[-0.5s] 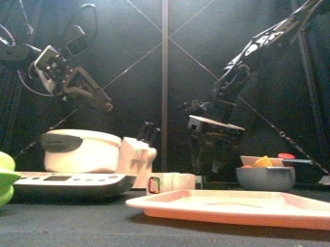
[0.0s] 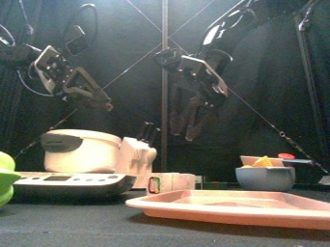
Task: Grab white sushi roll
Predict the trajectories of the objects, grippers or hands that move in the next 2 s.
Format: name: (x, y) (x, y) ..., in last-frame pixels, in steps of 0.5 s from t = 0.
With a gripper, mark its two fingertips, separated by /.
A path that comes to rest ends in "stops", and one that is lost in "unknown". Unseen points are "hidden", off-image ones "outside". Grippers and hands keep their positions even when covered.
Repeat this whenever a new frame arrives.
white sushi roll: (171, 184) (171, 184) (171, 184) (168, 179) (166, 175)
robot's left gripper: (113, 107)/(109, 98) (112, 108)/(108, 99) (112, 108)/(108, 99) (106, 104)/(103, 95) (105, 103)/(102, 93)
robot's right gripper: (171, 125)/(187, 133) (178, 147)/(176, 147) (168, 161)/(163, 155) (169, 180)/(164, 171) (169, 182)/(166, 174)

